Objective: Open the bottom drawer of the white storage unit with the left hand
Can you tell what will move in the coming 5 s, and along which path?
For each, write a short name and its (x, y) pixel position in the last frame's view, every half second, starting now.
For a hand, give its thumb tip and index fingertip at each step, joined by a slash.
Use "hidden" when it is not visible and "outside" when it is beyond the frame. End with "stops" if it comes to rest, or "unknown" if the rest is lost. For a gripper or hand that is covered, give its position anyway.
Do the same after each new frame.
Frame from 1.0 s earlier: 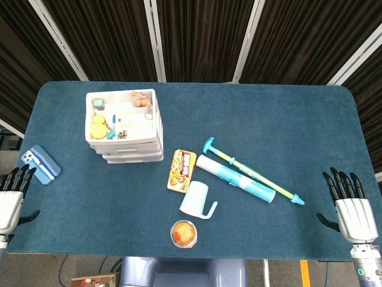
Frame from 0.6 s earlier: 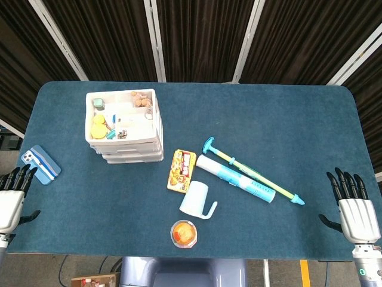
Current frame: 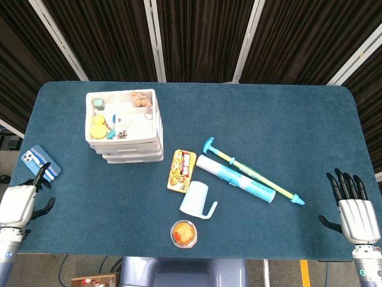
clear plastic drawer: (133, 142) (133, 142) (133, 142) (133, 142) (133, 142) (133, 144) (134, 152) (135, 156) (135, 157) (136, 159) (136, 167)
left robot hand: (54, 198)/(50, 163) (95, 188)/(91, 161) (134, 187)/(130, 166) (141, 182)/(136, 162) (143, 178)/(139, 160) (147, 178)/(145, 163) (147, 186)/(147, 172) (141, 196)/(146, 184) (130, 186)/(134, 174) (125, 185)/(129, 175) (125, 194)/(129, 186)

